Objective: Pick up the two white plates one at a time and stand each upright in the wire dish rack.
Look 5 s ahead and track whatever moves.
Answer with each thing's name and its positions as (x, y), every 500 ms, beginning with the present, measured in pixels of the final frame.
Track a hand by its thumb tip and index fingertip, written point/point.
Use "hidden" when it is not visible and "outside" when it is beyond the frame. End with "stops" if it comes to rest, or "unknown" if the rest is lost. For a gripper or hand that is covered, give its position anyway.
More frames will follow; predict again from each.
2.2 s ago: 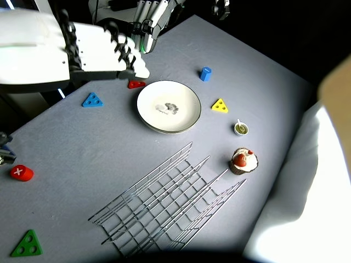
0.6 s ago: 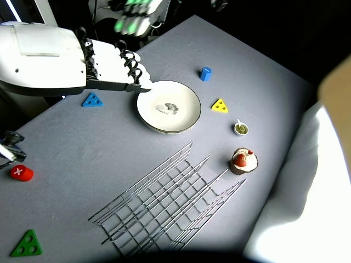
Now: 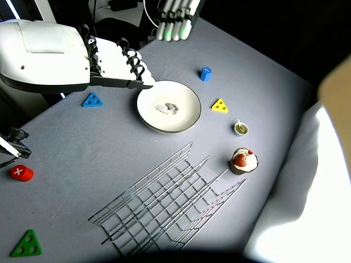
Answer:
white plate with black rim: (169, 106) (169, 106) (169, 106) (169, 106) (169, 106) (170, 106) (170, 108) (168, 113) (164, 118) stops
left robot hand: (69, 81)/(139, 55) (69, 81)/(139, 55) (78, 85)/(143, 58) (87, 88)/(147, 60) (88, 93)/(148, 64) (89, 98)/(149, 68) (91, 103)/(149, 75) (91, 107)/(150, 81) (94, 116)/(153, 89) (116, 138)/(164, 103) (136, 141)/(171, 105)
right robot hand: (147, 4)/(160, 38) (150, 15)/(159, 62) (152, 27)/(164, 72) (153, 38)/(169, 82) (152, 44)/(170, 88) (152, 49)/(171, 91) (149, 52)/(168, 95) (146, 59)/(163, 102) (142, 66)/(159, 109) stops

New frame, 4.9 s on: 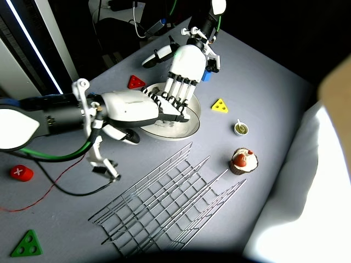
white plate with black rim: (165, 118) (165, 119) (162, 116) (162, 106) (168, 82) (174, 65) (179, 77) (180, 107) (186, 130) (185, 154) (179, 173)
left robot hand: (136, 141)/(171, 104) (139, 138)/(167, 110) (143, 131)/(162, 112) (144, 117)/(165, 96) (152, 87)/(177, 64) (159, 66)/(185, 41) (164, 73)/(199, 50) (167, 99)/(209, 82) (171, 119)/(215, 115) (170, 141)/(213, 145) (163, 158)/(204, 166)
right robot hand: (144, 66)/(159, 109) (144, 66)/(160, 110) (148, 65)/(165, 108) (163, 57)/(188, 99) (178, 45)/(209, 84) (187, 32)/(215, 76) (185, 30)/(213, 75) (179, 32)/(206, 74) (171, 31)/(194, 73) (164, 31)/(183, 73) (161, 32)/(179, 74)

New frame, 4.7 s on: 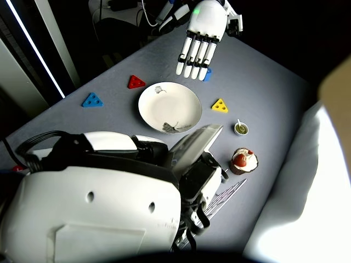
white plate with black rim: (181, 164) (178, 179) (173, 191) (173, 196) (172, 202) (172, 207) stops
white plate with leaf pattern: (170, 108) (170, 108) (170, 108) (170, 108) (170, 108) (170, 108) (170, 108) (171, 107) (175, 104) (177, 101) (177, 101)
left robot hand: (166, 150)/(207, 156) (162, 164)/(201, 173) (157, 176)/(194, 186) (159, 181)/(195, 191) (162, 185)/(197, 196) (168, 178)/(208, 197) (177, 162)/(227, 195) (160, 95)/(234, 119) (118, 27)/(204, 29) (116, 68)/(173, 73) (133, 85)/(186, 75)
right robot hand: (161, 31)/(178, 73) (161, 33)/(179, 75) (160, 38)/(175, 79) (155, 40)/(172, 83) (151, 42)/(169, 86) (152, 45)/(170, 88) (153, 46)/(173, 89) (151, 46)/(172, 90) stops

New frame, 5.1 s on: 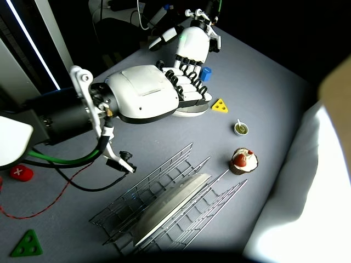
white plate with leaf pattern: (177, 101) (177, 101) (177, 101) (177, 101) (177, 101) (178, 98) (188, 81) (192, 71) (199, 74) (200, 84) (191, 99)
left robot hand: (137, 88)/(189, 74) (144, 104)/(179, 90) (151, 109)/(181, 87) (157, 113)/(182, 91) (161, 110)/(180, 94) (164, 99)/(182, 87) (174, 78)/(195, 66) (177, 67)/(203, 51) (183, 68)/(218, 47) (184, 75)/(224, 54) (173, 87)/(216, 73)
right robot hand: (150, 49)/(171, 92) (150, 49)/(171, 92) (151, 48)/(171, 92) (151, 48)/(171, 92) (151, 47)/(172, 91) (156, 44)/(178, 87) (170, 30)/(195, 77) (173, 16)/(199, 64) (166, 14)/(192, 57) (161, 16)/(187, 55) (161, 18)/(185, 58)

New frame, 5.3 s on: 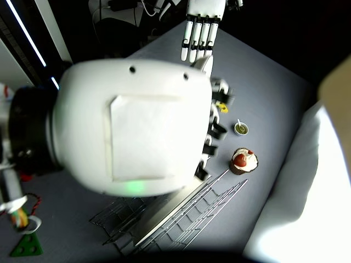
white plate with leaf pattern: (185, 108) (170, 114) (175, 75) (162, 106) (159, 124) (161, 141) (164, 144) (160, 158) (157, 171) (157, 178) (159, 181)
left robot hand: (167, 94)/(211, 85) (152, 98)/(196, 89) (156, 59)/(203, 47) (141, 90)/(183, 89) (138, 109)/(178, 113) (140, 125)/(180, 131) (147, 129)/(185, 132) (143, 143)/(181, 148) (140, 154)/(177, 161) (141, 160)/(178, 168) (143, 160)/(181, 171)
right robot hand: (160, 19)/(184, 59) (154, 21)/(176, 62) (155, 23)/(177, 63) (154, 23)/(176, 63) (151, 23)/(173, 64) stops

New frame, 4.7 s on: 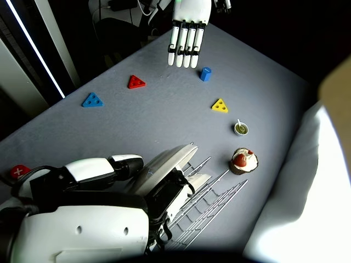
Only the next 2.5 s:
left robot hand: (141, 163)/(178, 173) (144, 158)/(183, 170) (146, 153)/(188, 168) (148, 138)/(200, 165) (131, 82)/(210, 112) (103, 23)/(202, 36)

